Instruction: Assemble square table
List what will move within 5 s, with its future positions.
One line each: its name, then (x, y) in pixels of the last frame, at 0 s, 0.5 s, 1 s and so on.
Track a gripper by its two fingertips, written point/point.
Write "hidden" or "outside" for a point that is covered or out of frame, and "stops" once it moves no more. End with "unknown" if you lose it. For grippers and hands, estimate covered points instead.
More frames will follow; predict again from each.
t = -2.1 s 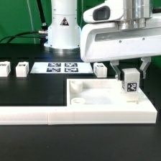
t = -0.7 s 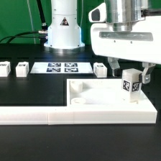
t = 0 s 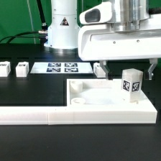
gripper: (113, 80)/(144, 79) (119, 80)/(148, 77) (125, 80)/(140, 78) (125, 80)/(138, 78) (124, 79)/(138, 79) (124, 79)/(136, 80) (123, 78)/(137, 81) (117, 78)/(148, 80) (118, 80)/(149, 79) (117, 82)/(143, 78) (124, 81)/(136, 79)

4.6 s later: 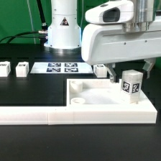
gripper: (119, 82)/(140, 78) (123, 81)/(136, 79) (122, 81)/(136, 80) (125, 80)/(137, 81) (124, 79)/(139, 82) (118, 79)/(148, 81) (119, 80)/(150, 79) (119, 82)/(146, 78) (124, 81)/(138, 78) (125, 80)/(138, 79) (124, 79)/(138, 80)

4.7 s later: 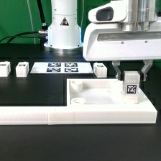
white tagged table leg: (131, 88) (131, 88) (131, 88) (131, 88) (131, 88) (131, 88) (131, 88) (131, 88) (131, 88) (127, 88) (124, 87)
white square tabletop: (102, 95) (102, 95) (102, 95) (102, 95) (102, 95) (102, 95) (102, 95) (102, 95) (102, 95) (100, 94) (97, 93)
gripper: (125, 80)/(138, 80) (125, 79)/(138, 81) (121, 78)/(143, 82) (118, 78)/(148, 81) (118, 80)/(149, 79) (121, 81)/(147, 78) (126, 81)/(139, 78) (126, 80)/(138, 79) (124, 80)/(139, 80) (122, 79)/(136, 81) (118, 79)/(133, 81)

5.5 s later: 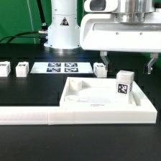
gripper: (113, 70)/(143, 72) (110, 64)/(141, 64) (108, 68)/(138, 67) (105, 69)/(133, 67) (104, 71)/(131, 68) (101, 67)/(126, 65) (98, 67)/(122, 65) (95, 66)/(117, 64) (93, 66)/(113, 64) (91, 65)/(110, 63) (91, 65)/(110, 63)

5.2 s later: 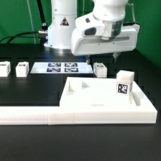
white tagged table leg: (100, 70) (100, 70) (100, 70) (100, 70) (100, 70) (99, 66) (97, 61) (96, 57) (94, 53) (92, 50) (89, 51)
gripper: (92, 64)/(111, 62) (93, 65)/(112, 63) (89, 65)/(108, 63) (89, 68)/(108, 66) (90, 69)/(106, 67) (94, 68)/(102, 68) (92, 59)/(101, 58) (91, 54)/(101, 53) (88, 52)/(98, 51) (85, 51)/(95, 50) (83, 52)/(93, 51)

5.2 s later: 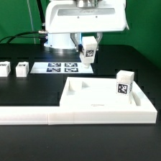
white tagged table leg: (124, 87) (124, 87) (124, 87) (124, 87) (124, 87) (124, 87) (124, 87) (124, 87) (124, 86) (124, 86) (123, 83)
white square tabletop: (97, 93) (97, 93) (97, 93) (97, 93) (97, 93) (97, 93) (97, 93) (97, 93) (97, 93) (96, 93) (92, 92)
white tagged table leg: (89, 51) (84, 52) (84, 58) (83, 63) (79, 68) (75, 74) (73, 76) (75, 79) (77, 81) (77, 82) (80, 83)
gripper: (80, 51)/(91, 50) (77, 51)/(88, 51) (77, 60)/(89, 60) (76, 61)/(89, 61) (68, 68)/(82, 68) (66, 74)/(80, 74) (63, 76)/(77, 76) (67, 77)/(80, 78) (68, 81)/(81, 81) (68, 82)/(81, 82) (71, 82)/(84, 83)

